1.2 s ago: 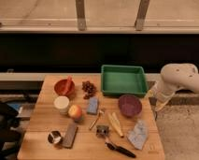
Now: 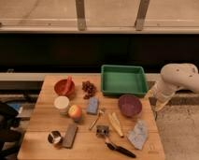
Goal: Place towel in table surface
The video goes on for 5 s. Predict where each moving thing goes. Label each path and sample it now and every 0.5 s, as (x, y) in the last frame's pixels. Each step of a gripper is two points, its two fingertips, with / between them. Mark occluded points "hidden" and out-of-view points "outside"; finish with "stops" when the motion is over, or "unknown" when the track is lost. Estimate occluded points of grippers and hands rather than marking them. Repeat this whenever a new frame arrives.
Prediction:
robot's right gripper: (148, 97)/(161, 111) (148, 97)/(161, 111) (148, 97)/(161, 111) (146, 99)/(158, 113) (144, 105)/(157, 119) (142, 110)/(155, 124) (143, 113)/(156, 127) (145, 118)/(159, 131) (143, 121)/(157, 134) (137, 122)/(151, 135) (132, 127)/(143, 138)

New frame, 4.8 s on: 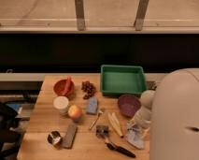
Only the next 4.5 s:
light blue towel: (135, 135) (134, 136) (138, 134) (143, 121) (148, 116) (149, 123) (142, 132) (140, 134) (142, 133) (142, 133)
robot's right gripper: (132, 125)/(145, 138) (134, 130)/(140, 135) (139, 129)/(140, 130) (146, 116)/(147, 117) (152, 111)/(153, 112) (153, 117)/(154, 118) (146, 125)/(147, 126) (139, 125)/(146, 132) (137, 119)/(153, 135) (137, 118)/(153, 136)

